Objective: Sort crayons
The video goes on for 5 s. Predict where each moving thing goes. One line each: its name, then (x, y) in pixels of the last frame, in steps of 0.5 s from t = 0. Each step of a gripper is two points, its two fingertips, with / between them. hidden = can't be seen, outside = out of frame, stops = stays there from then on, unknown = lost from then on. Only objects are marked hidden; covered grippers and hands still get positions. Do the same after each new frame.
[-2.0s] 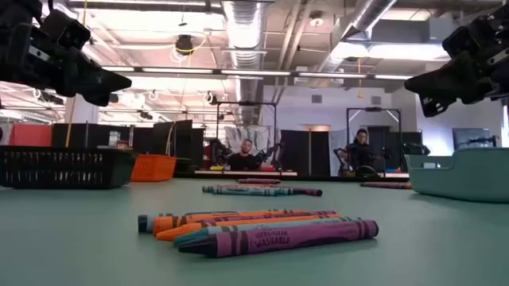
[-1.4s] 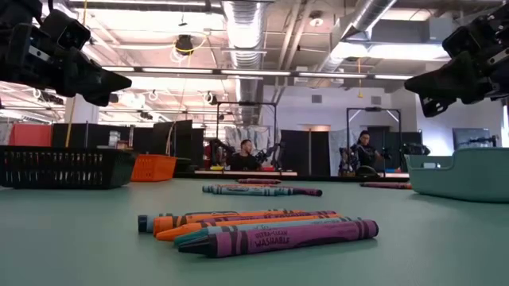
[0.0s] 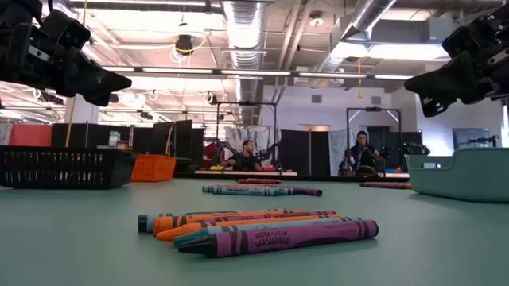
robot's left gripper: (127, 85)/(127, 85) (127, 85)/(127, 85) (127, 85)/(127, 85) (132, 74)/(132, 74) (146, 61)/(146, 61) (180, 92)/(180, 92) (207, 103)/(207, 103) (203, 112)/(205, 113) stops
robot's right gripper: (408, 91)/(408, 91) (408, 91)/(408, 91) (408, 91)/(408, 91) (404, 53)/(404, 53) (389, 42)/(389, 42) (345, 91)/(345, 91) (339, 129)/(340, 128) (368, 166)/(369, 165) (374, 177)/(373, 177) (370, 170)/(373, 171) (367, 180)/(370, 180)

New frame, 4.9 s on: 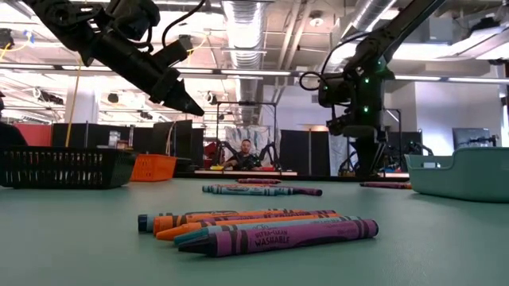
purple crayon: (383, 184) (383, 184) (380, 181) (377, 178) (310, 120) (239, 62) (208, 57) (196, 37) (197, 36) (198, 34) (196, 38)
robot's left gripper: (201, 115)/(203, 115) (201, 115)/(203, 115) (201, 115)/(203, 115) (200, 116)/(202, 117) (208, 103)/(206, 100) (207, 80)/(204, 73) (204, 69)/(199, 59) (198, 48)/(191, 37) (199, 38)/(193, 27) (203, 42)/(198, 31) (208, 51)/(205, 42)
robot's right gripper: (365, 177)/(368, 176) (367, 187)/(370, 186) (369, 189)/(371, 188) (367, 185)/(367, 185) (296, 117)/(296, 117) (234, 45)/(234, 45) (206, 39)/(206, 39) (196, 15)/(196, 15) (197, 9)/(197, 9) (199, 12)/(199, 12) (199, 20)/(199, 20)

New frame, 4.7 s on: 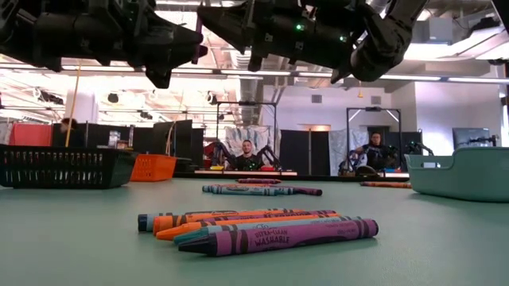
purple crayon: (198, 33) (195, 41) (191, 49) (166, 70) (131, 95) hidden hidden hidden hidden hidden hidden
robot's left gripper: (207, 50)/(204, 40) (207, 48)/(205, 43) (205, 54)/(204, 53) (176, 84)/(176, 83) (96, 132)/(96, 132) (65, 160)/(61, 161) (54, 139)/(46, 138) (61, 83)/(52, 75) outside outside outside
robot's right gripper: (200, 16)/(200, 17) (199, 21)/(199, 21) (197, 30)/(199, 36) (260, 63)/(260, 74) (297, 58)/(293, 69) (292, 70)/(288, 79) (290, 68)/(286, 77) (293, 62)/(290, 75) (333, 17)/(318, 44) (310, 34)/(302, 56) (309, 36)/(301, 57)

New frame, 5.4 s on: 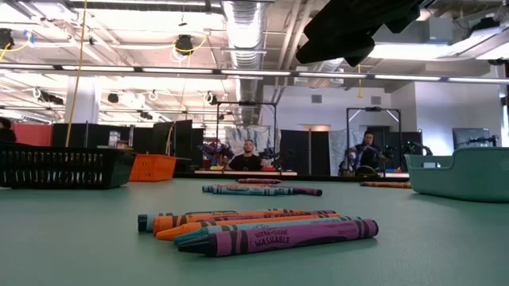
orange crayon: hidden hidden hidden hidden (161, 46) (153, 104) (138, 145) hidden hidden hidden hidden
robot's left gripper: outside outside outside outside (121, 60)/(119, 59) (153, 110)/(153, 110) (134, 149)/(136, 149) (141, 137)/(146, 136) (209, 116)/(211, 114) (254, 166)/(256, 168) (254, 180)/(257, 181)
robot's right gripper: (309, 36)/(301, 57) (313, 42)/(305, 63) (314, 43)/(305, 63) (320, 53)/(310, 71) (322, 62)/(313, 78) (317, 84)/(307, 91) (291, 107)/(287, 107) (310, 122)/(306, 123) (326, 90)/(319, 91) (354, 96)/(343, 91) (344, 99)/(335, 95)

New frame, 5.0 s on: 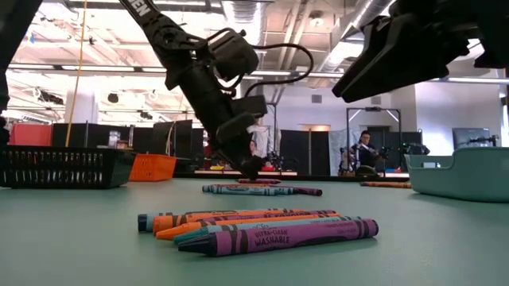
orange crayon: (243, 186) (243, 186) (243, 186) (228, 171) (190, 135) (166, 141) hidden hidden hidden hidden hidden
robot's left gripper: (254, 180)/(257, 181) (248, 184)/(250, 186) (234, 191)/(236, 193) (236, 189)/(236, 189) (194, 122)/(195, 122) (155, 132)/(158, 133) (151, 140)/(156, 143) (178, 104)/(181, 105) (97, 3)/outside (84, 15)/(61, 1) (87, 14)/(64, 0)
robot's right gripper: (344, 99)/(335, 95) (342, 99)/(334, 95) (342, 98)/(334, 94) (341, 97)/(333, 93) (335, 94)/(329, 91) (326, 101)/(322, 99) (331, 106)/(326, 103) (388, 56)/(365, 77) outside outside outside

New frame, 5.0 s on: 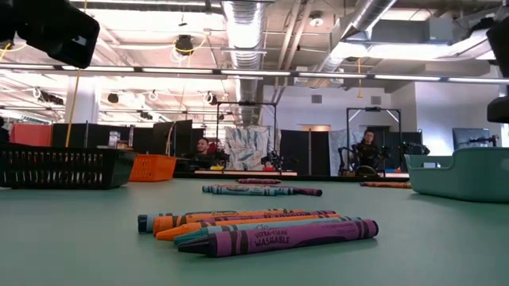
orange crayon: hidden (497, 142) hidden hidden (168, 2) (169, 3) (161, 45) (152, 87) (140, 128) hidden hidden
robot's left gripper: (87, 14)/(64, 0) (91, 22)/(71, 10) (143, 44)/(132, 34) outside (162, 2)/outside outside (185, 3)/(183, 2) (180, 85)/(180, 85) (144, 135)/(145, 135) (141, 151)/(149, 150) (144, 123)/(151, 120)
robot's right gripper: outside outside outside outside outside outside outside (263, 64)/(260, 72) (267, 133)/(261, 132) (265, 125)/(258, 125) (309, 127)/(301, 130)

